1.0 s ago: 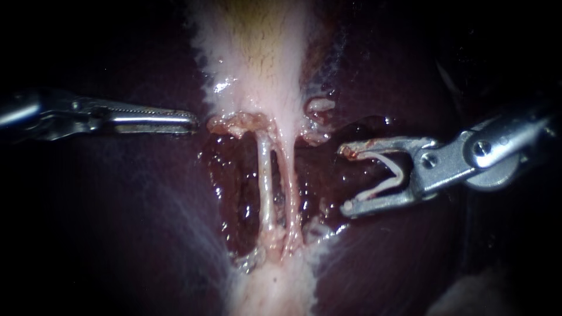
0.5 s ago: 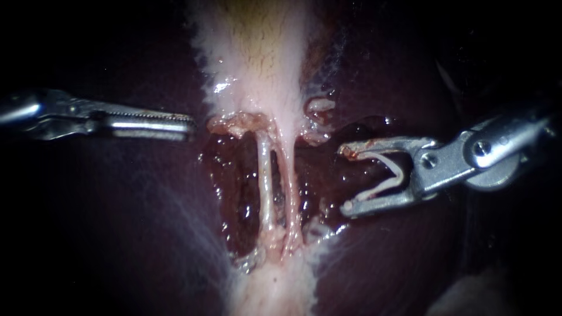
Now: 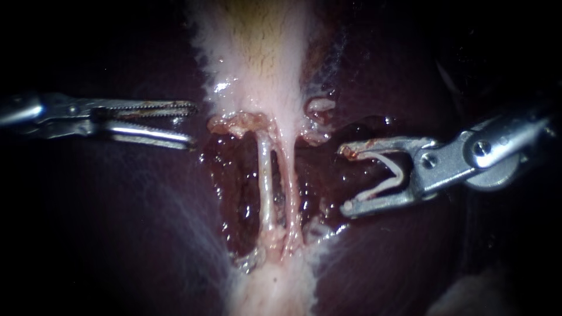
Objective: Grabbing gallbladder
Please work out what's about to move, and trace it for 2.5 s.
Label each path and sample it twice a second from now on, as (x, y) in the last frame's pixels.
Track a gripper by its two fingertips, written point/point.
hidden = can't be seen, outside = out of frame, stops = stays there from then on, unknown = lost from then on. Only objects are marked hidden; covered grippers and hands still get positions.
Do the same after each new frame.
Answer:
pale gallbladder with duct: (259, 67) (259, 67) (259, 66) (259, 65) (254, 63) (244, 61)
left gripper: (196, 107)/(195, 145) (224, 103)/(221, 144) (241, 103)/(240, 146) (244, 110)/(243, 134) (225, 109)/(224, 117) (198, 97)/(197, 110)

